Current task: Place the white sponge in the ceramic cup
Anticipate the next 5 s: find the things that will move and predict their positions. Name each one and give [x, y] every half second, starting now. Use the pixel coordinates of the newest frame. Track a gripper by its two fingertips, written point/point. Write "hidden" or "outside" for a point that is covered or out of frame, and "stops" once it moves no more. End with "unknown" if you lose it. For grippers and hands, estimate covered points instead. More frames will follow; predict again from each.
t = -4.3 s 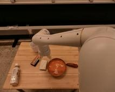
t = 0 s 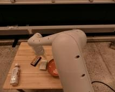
white sponge: [43, 65] [43, 65] [43, 65] [43, 65] [43, 65] [43, 65] [43, 65] [44, 64] [44, 63] [44, 59] [43, 55]
robot's right gripper: [36, 59]/[46, 58] [36, 59]/[46, 57] [36, 58]/[45, 57] [36, 58]/[45, 57] [36, 58]/[45, 57] [38, 61]/[47, 60] [39, 63]/[48, 61] [40, 63]/[48, 61] [41, 60]/[44, 59] [40, 55]/[43, 55] [40, 53]/[43, 52]

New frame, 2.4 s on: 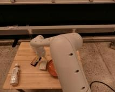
white sponge: [43, 65] [43, 65] [44, 65] [44, 64] [44, 60] [43, 55] [43, 53] [42, 51] [41, 49] [40, 47] [39, 46]
robot's right gripper: [38, 61]/[47, 59] [38, 62]/[48, 61] [39, 63]/[48, 62] [41, 60]/[45, 60] [40, 57]/[43, 56] [40, 53]/[43, 52] [40, 50]/[43, 49] [40, 47]/[43, 46] [39, 44]/[42, 44] [37, 42]/[40, 41] [35, 41]/[38, 40]

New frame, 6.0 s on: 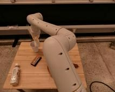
white sponge: [37, 43] [37, 43] [37, 42] [37, 42] [37, 40] [36, 37] [35, 37] [35, 39] [35, 39] stops
robot's right gripper: [34, 40]/[36, 39] [34, 40]/[36, 39] [34, 40]/[36, 39] [33, 39]/[36, 39] [33, 37]/[36, 36] [33, 34]/[36, 33] [32, 33]/[35, 33] [32, 35]/[35, 35] [32, 36]/[35, 35] stops

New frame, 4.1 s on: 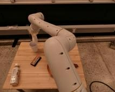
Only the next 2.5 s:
robot's right gripper: [32, 36]/[34, 35] [32, 36]/[34, 36] [31, 36]/[34, 36] [31, 37]/[34, 36] [30, 37]/[35, 36] [29, 37]/[35, 35]

